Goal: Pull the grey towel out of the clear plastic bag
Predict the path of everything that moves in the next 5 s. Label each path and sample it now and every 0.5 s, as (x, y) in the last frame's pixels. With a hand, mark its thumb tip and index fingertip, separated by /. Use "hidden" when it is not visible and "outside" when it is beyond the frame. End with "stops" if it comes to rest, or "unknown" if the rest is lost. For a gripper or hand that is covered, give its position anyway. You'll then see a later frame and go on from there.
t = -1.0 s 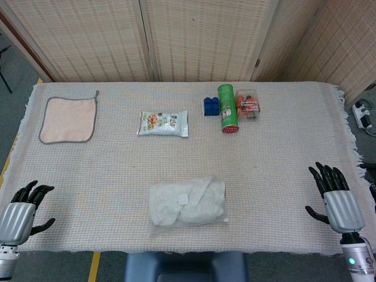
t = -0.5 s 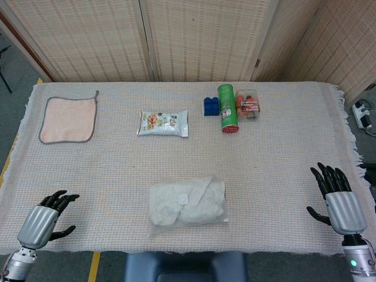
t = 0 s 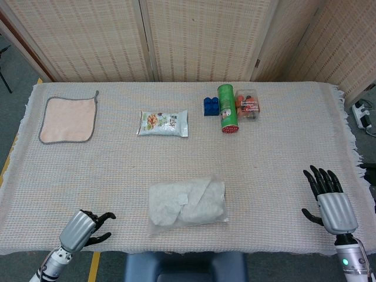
clear plastic bag: (188, 204) (188, 204) (188, 204) (188, 204) (189, 203) (189, 202) (188, 202) (187, 201) (186, 199) (175, 195) (157, 187)
grey towel: (187, 202) (187, 202) (187, 202) (187, 202) (188, 202) (188, 201) (187, 201) (186, 200) (186, 198) (197, 194) (222, 186)
left robot hand: (110, 234)/(115, 217) (135, 237)/(140, 225) (147, 236)/(152, 227) (150, 234)/(154, 227) (152, 232)/(155, 226) (151, 230)/(154, 225) (149, 227)/(152, 223) (147, 224)/(150, 220) (145, 222)/(147, 217) (132, 212)/(135, 207) (114, 202)/(117, 192)
right robot hand: (302, 209)/(304, 170) (303, 208)/(304, 170) (305, 207)/(307, 168) (304, 207)/(306, 168) (300, 208)/(300, 170) (280, 203)/(277, 175) (250, 196)/(246, 181) (231, 199)/(225, 182) (223, 199)/(219, 184) (239, 192)/(236, 180) (267, 183)/(263, 169)

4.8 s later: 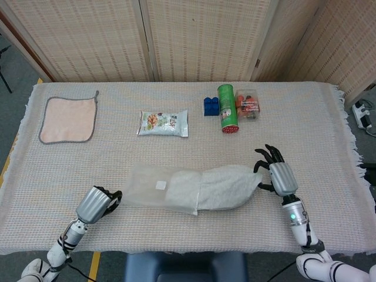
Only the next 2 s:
clear plastic bag: (162, 189) (149, 183) (142, 182) stops
grey towel: (212, 189) (236, 183) (250, 179) stops
left robot hand: (119, 202)/(120, 197) (107, 201)/(112, 184) (102, 206)/(107, 176) (91, 215)/(92, 177) (72, 216)/(68, 177)
right robot hand: (258, 185)/(255, 172) (279, 180)/(276, 166) (293, 184)/(292, 160) (305, 200)/(308, 159) (318, 207)/(325, 166)

